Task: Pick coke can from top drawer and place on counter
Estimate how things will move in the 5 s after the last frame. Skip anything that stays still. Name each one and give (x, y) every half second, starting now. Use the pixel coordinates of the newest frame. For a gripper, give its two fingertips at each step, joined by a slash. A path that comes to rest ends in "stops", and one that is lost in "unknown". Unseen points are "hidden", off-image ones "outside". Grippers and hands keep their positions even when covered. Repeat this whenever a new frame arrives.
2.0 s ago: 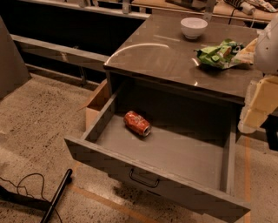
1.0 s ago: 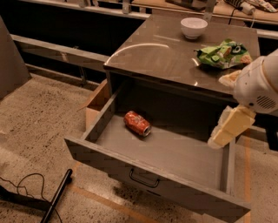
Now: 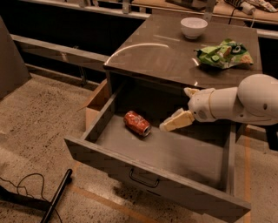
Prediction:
red coke can: (137, 123) (137, 123) (137, 123) (137, 123) (137, 123) (137, 123) (137, 123) (137, 123) (138, 123) (145, 116) (153, 108)
robot gripper with yellow fingers: (162, 128)/(185, 90) (158, 132)/(183, 94) (152, 138)/(180, 103) (146, 140)/(175, 107) (140, 139)/(169, 109) (135, 141)/(163, 111) (132, 143)/(159, 114) (132, 139)/(152, 119) (135, 135)/(147, 123) (142, 130)/(155, 116) (151, 122)/(165, 108)

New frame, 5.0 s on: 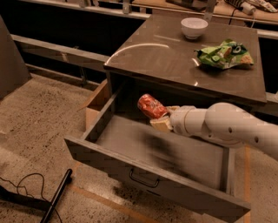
red coke can: (153, 108) (162, 90) (168, 71) (166, 59) (165, 46) (161, 46) (159, 52) stops
robot gripper with yellow fingers: (151, 122)/(165, 108) (160, 105)/(175, 89) (167, 87)/(182, 69) (166, 74)/(180, 56) (165, 60)/(178, 43) (162, 59)/(174, 43) (159, 64)/(171, 48) (158, 67)/(176, 43) (156, 70)/(179, 40) stops

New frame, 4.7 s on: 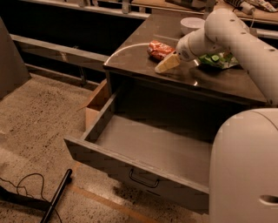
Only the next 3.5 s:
robot gripper with yellow fingers: (156, 71)/(180, 39) (156, 71)/(180, 39) (156, 71)/(180, 39) (156, 71)/(180, 39) (156, 71)/(179, 40) (157, 69)/(181, 38) (160, 65)/(187, 32) (162, 62)/(190, 27)

